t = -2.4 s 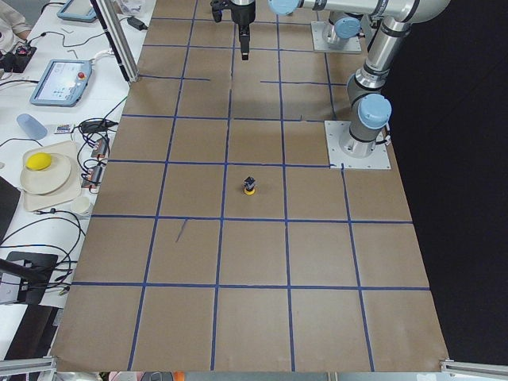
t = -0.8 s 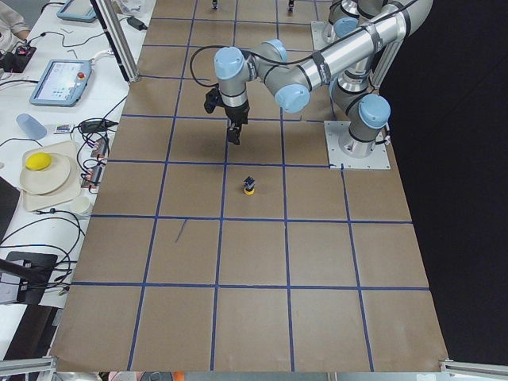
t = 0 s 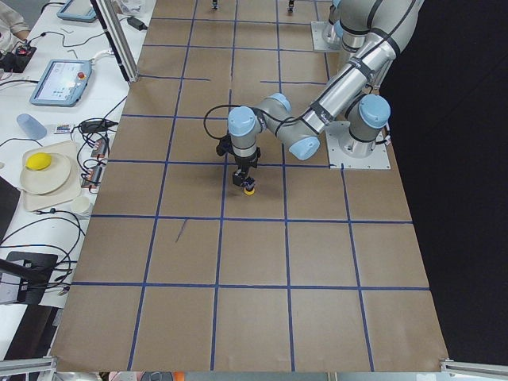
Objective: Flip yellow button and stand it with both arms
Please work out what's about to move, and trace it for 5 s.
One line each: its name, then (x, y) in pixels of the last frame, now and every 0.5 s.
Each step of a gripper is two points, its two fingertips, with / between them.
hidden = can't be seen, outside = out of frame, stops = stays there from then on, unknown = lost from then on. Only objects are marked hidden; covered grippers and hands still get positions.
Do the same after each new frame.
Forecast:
yellow push button with black body: (249, 186) (249, 186) (249, 185) (248, 167) (248, 148) hidden hidden hidden hidden hidden hidden
robot's left gripper: (243, 186)/(254, 169) (242, 191)/(253, 175) (242, 193)/(252, 180) (243, 187)/(249, 180) (244, 151)/(249, 143) (239, 91)/(241, 81) (241, 32)/(242, 20) outside outside stops

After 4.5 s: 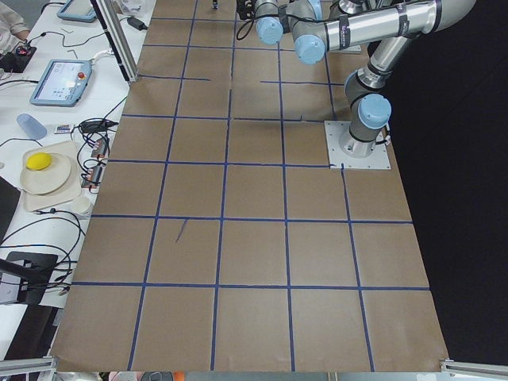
robot's left gripper: outside outside outside outside outside outside (262, 4)/outside (254, 43)/(251, 18) (237, 74)/(236, 55) (224, 68)/(227, 53) (222, 70)/(226, 53)

